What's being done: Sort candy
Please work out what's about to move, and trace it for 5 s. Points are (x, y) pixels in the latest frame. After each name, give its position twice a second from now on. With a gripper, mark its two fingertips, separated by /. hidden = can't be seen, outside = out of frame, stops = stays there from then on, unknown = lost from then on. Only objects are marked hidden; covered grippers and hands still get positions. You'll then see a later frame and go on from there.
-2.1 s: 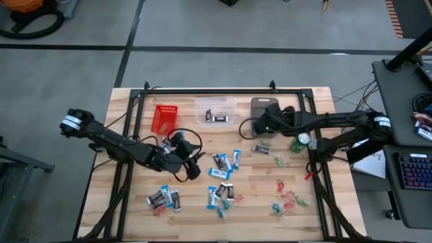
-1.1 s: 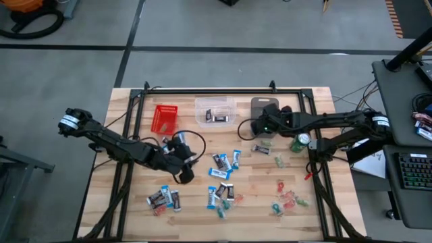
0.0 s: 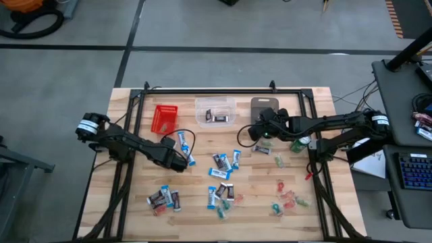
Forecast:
robot's left gripper: (160, 152)/(165, 155) (163, 155)/(164, 155) (167, 148)/(167, 148) (164, 122)/(164, 122) (164, 114)/(165, 116) (164, 114)/(167, 119) (175, 118)/(178, 123) (181, 117)/(184, 122) (184, 119)/(187, 124) stops
robot's right gripper: (256, 121)/(262, 117) (255, 121)/(261, 118) (255, 122)/(261, 118) (254, 121)/(260, 117) (252, 127)/(257, 123) (247, 164)/(250, 159) (263, 190)/(268, 187) (276, 189)/(283, 184) (278, 187)/(285, 181) (274, 187)/(281, 183) (274, 183)/(275, 183)

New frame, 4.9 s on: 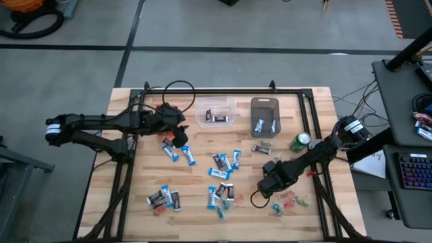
red wrapped candy: hidden hidden (245, 162) (214, 136) (192, 124) (177, 121) (164, 119) stops
robot's left gripper: (185, 121)/(188, 126) (190, 131)/(192, 136) (192, 150)/(193, 157) (178, 139)/(180, 145) (167, 134)/(169, 140) (166, 136)/(168, 142) (166, 135)/(168, 141) (167, 136)/(169, 142) (168, 140)/(170, 145) (174, 161)/(175, 167) (166, 185)/(165, 192)
robot's right gripper: (274, 185)/(276, 183) (268, 179)/(268, 179) (245, 164)/(245, 163) (211, 134)/(211, 133) (189, 121)/(189, 121) (170, 119)/(170, 118) (166, 120)/(166, 120) (167, 124)/(169, 120) (181, 136)/(182, 132) (211, 155)/(211, 150) (223, 161)/(222, 156)

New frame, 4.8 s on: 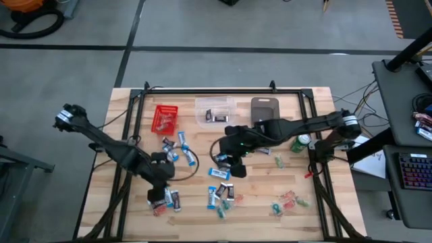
blue candy bar: (167, 196) hidden hidden hidden hidden (171, 196) hidden hidden hidden hidden (180, 187)
dark brown candy bar: (175, 200) (175, 200) (175, 200) (175, 200) (179, 200) (183, 199) stops
robot's left gripper: (169, 179)/(169, 186) (165, 186)/(162, 196) (167, 184)/(164, 193) (167, 185)/(165, 192) (169, 187)/(167, 192) (167, 185)/(167, 185) (173, 190)/(173, 193) (174, 185)/(171, 193) (173, 186)/(171, 193) (173, 187)/(173, 188) (177, 184)/(177, 184)
robot's right gripper: (220, 161)/(220, 156) (225, 163)/(224, 157) (225, 164)/(225, 159) (226, 166)/(226, 160) (227, 170)/(226, 164) (230, 175)/(230, 169) (231, 175)/(230, 170) (230, 175)/(230, 170) (230, 175)/(229, 170) (229, 175)/(228, 170) (224, 176)/(223, 171)

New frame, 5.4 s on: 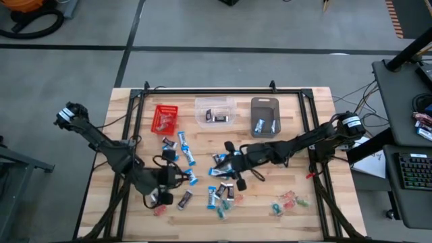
blue candy bar: (190, 177) (198, 175) (206, 173) (213, 171) hidden hidden hidden (265, 118) stops
robot's left gripper: (191, 177)/(191, 177) (205, 171)/(205, 171) (212, 171)/(212, 171) (212, 170)/(212, 172) (203, 161)/(204, 168) (197, 156)/(199, 162) (197, 158)/(198, 164) (198, 163)/(198, 170) (199, 165)/(199, 171) (201, 161)/(201, 168) (202, 159)/(202, 166)
robot's right gripper: (215, 175)/(213, 169) (214, 177)/(212, 171) (214, 177)/(212, 171) (213, 174)/(213, 173) (223, 144)/(223, 144) (263, 111)/(266, 110) (252, 125)/(258, 120) (243, 160)/(246, 153) (250, 169)/(254, 163) (260, 165)/(264, 161) (272, 166)/(277, 163)

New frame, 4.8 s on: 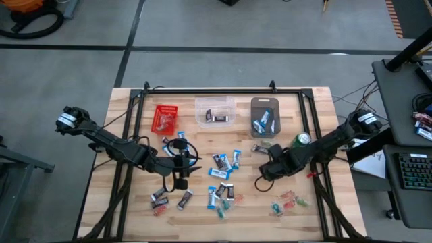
green wrapped candy: hidden hidden hidden hidden (235, 167) (226, 171) (218, 173) (218, 172) hidden hidden hidden
robot's left gripper: (202, 159)/(202, 166) (202, 158)/(202, 165) (203, 156)/(203, 163) (203, 158)/(203, 165) (208, 166)/(208, 173) (217, 165)/(218, 174) (219, 170)/(219, 176) (217, 168)/(217, 169) (176, 119)/(176, 119) (159, 111)/(160, 111) (161, 111)/(165, 114)
robot's right gripper: (271, 165)/(277, 162) (275, 166)/(280, 164) (278, 163)/(283, 161) (278, 164)/(279, 163) (252, 168)/(252, 168) (223, 174)/(223, 174) (218, 176)/(218, 176) (217, 174)/(217, 169) (219, 156)/(223, 148) stops

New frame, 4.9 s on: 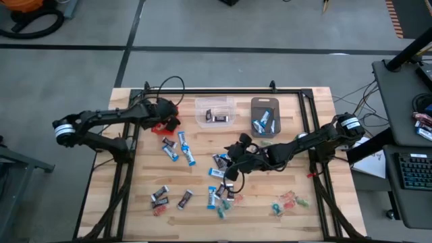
dark brown candy bar: (261, 149) (261, 149) (261, 149) hidden (259, 151) (257, 153) (255, 155) (254, 155) (250, 153) (241, 148) (231, 122)
robot's left gripper: (160, 111)/(164, 114) (178, 118)/(182, 122) (197, 135)/(199, 142) (197, 136)/(199, 142) (197, 136)/(199, 142) (197, 136)/(199, 143) (199, 135)/(201, 142) (201, 137)/(203, 143) (205, 140)/(207, 146) (202, 135)/(204, 142) (192, 128)/(194, 135)
robot's right gripper: (221, 156)/(224, 149) (231, 174)/(233, 167) (256, 159)/(259, 153) (259, 149)/(259, 149) (255, 158)/(255, 158) (253, 160)/(253, 159) (260, 157)/(262, 153) (257, 160)/(260, 155) (256, 158)/(256, 158) (245, 150)/(245, 150) (234, 123)/(234, 123)

